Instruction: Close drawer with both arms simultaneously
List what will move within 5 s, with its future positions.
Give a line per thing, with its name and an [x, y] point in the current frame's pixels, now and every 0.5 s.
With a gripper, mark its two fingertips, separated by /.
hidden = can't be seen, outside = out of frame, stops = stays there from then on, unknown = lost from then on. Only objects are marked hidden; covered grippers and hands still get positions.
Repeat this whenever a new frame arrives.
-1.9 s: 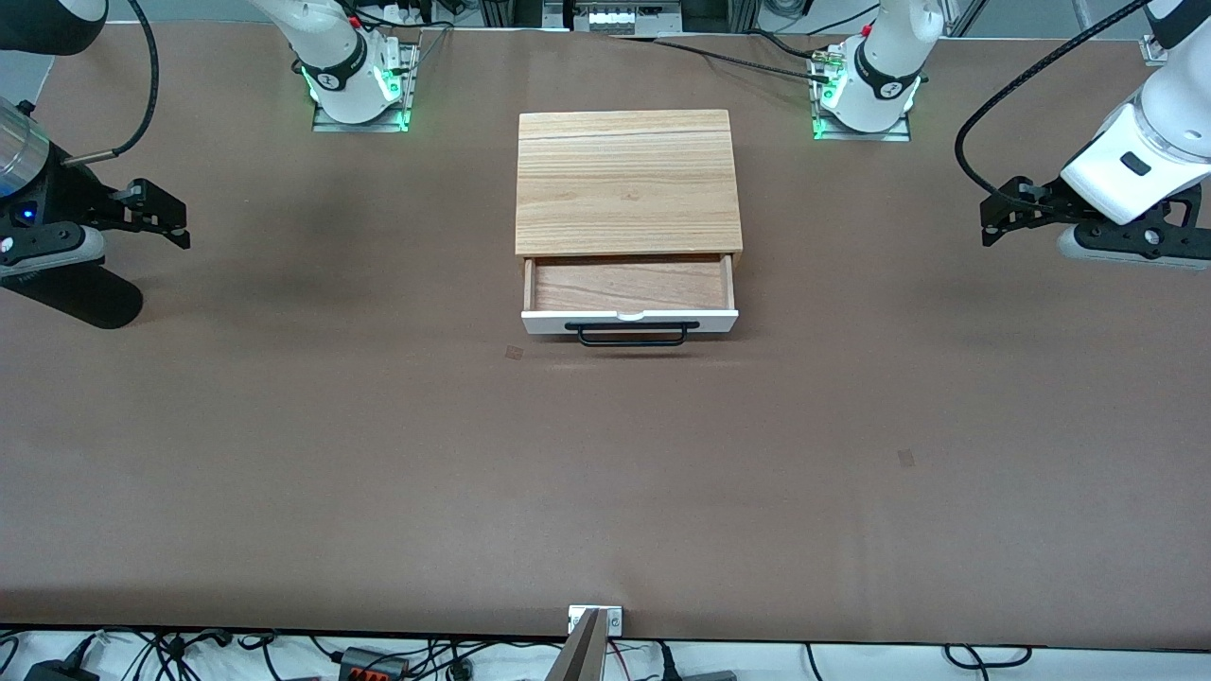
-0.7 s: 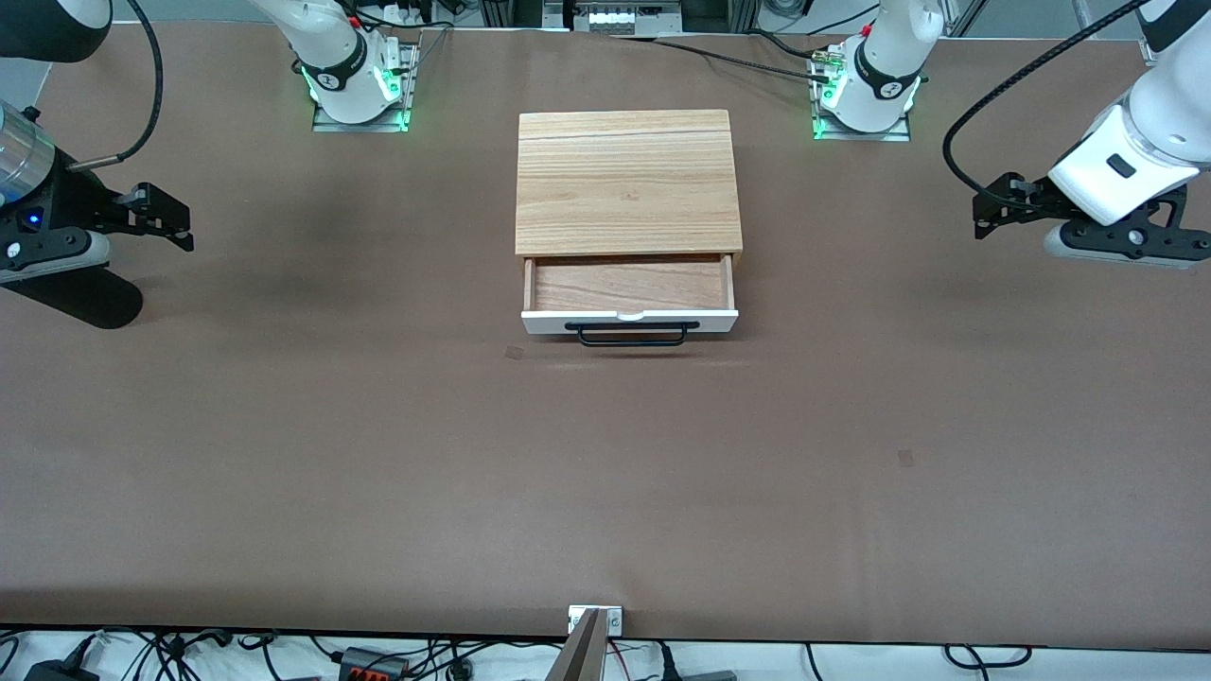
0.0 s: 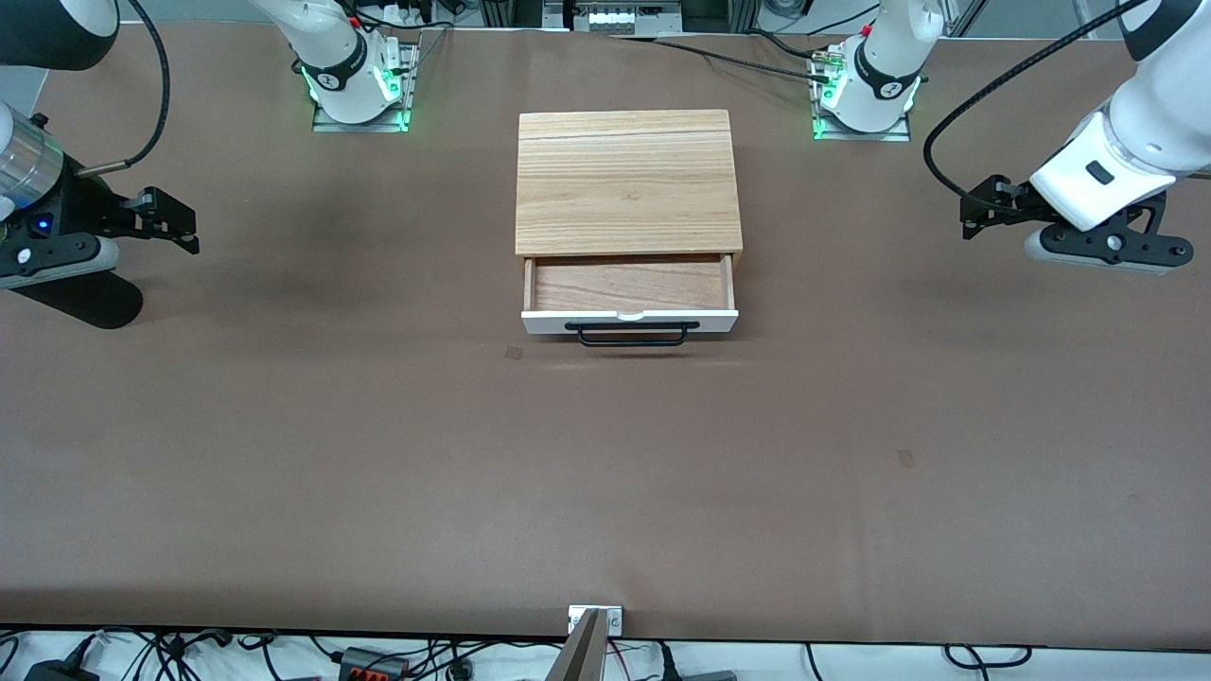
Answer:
white-fronted wooden drawer with black handle: [628, 293] [628, 293] [628, 293] [628, 293] [628, 293] [628, 293] [628, 293] [628, 290] [628, 277] [628, 257] [628, 244]
robot's left gripper: [966, 233]/[1042, 243] [959, 249]/[1034, 258] [887, 300]/[947, 312] [786, 367]/[838, 379] [720, 378]/[768, 386] [692, 354]/[738, 363] [685, 341]/[730, 351] [684, 336]/[729, 346] [683, 312]/[728, 323] [686, 292]/[730, 302] [687, 269]/[731, 281]
robot's right gripper: [119, 262]/[193, 248] [133, 271]/[206, 255] [222, 315]/[284, 295] [334, 371]/[383, 354] [432, 385]/[474, 368] [478, 370]/[518, 350] [493, 359]/[531, 340] [503, 342]/[538, 325] [510, 327]/[542, 311] [515, 305]/[547, 290] [521, 288]/[553, 273]

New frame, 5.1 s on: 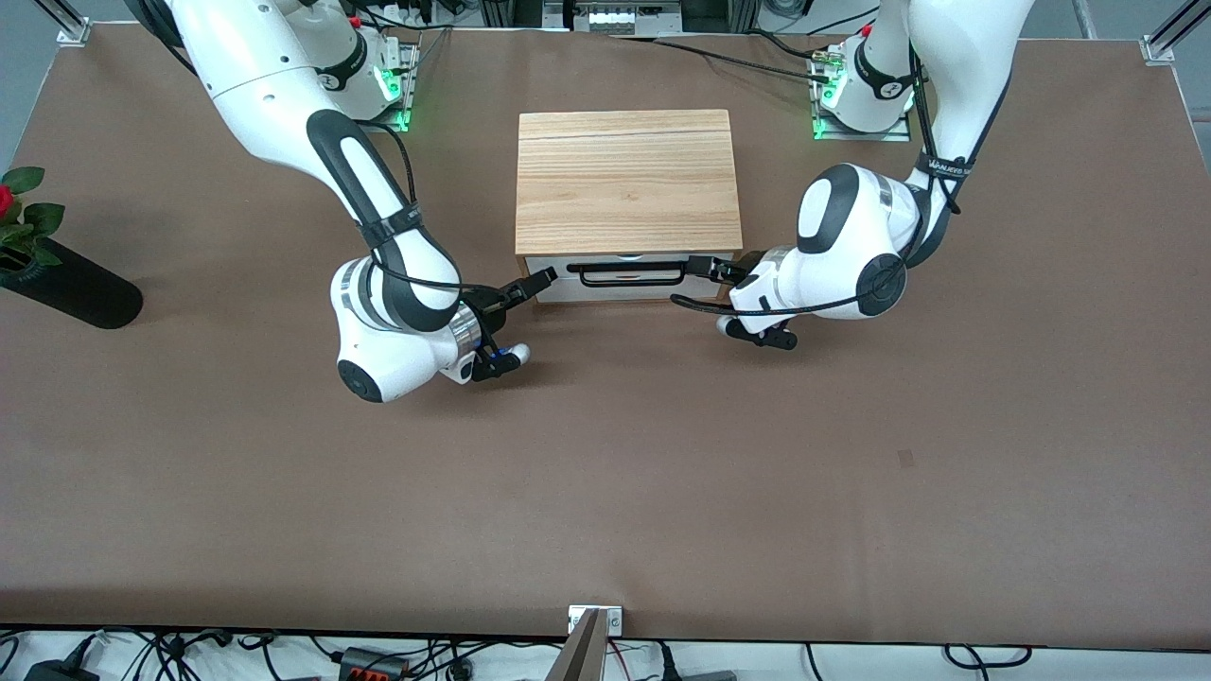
robot's left gripper: [687, 268]/[731, 280] [688, 266]/[731, 278] [738, 284]/[785, 301] [856, 300]/[919, 319] [958, 267]/[1038, 280] [980, 244]/[1058, 252] [973, 238]/[1048, 247] [984, 262]/[1060, 270] stops
robot's right gripper: [520, 287]/[553, 272] [516, 293]/[550, 279] [478, 332]/[516, 320] [348, 370]/[393, 356] [196, 366]/[261, 350] [137, 339]/[208, 325] [92, 301]/[168, 289] [116, 277]/[187, 264] [117, 280]/[190, 266] [111, 281]/[184, 268] [92, 278]/[165, 266]

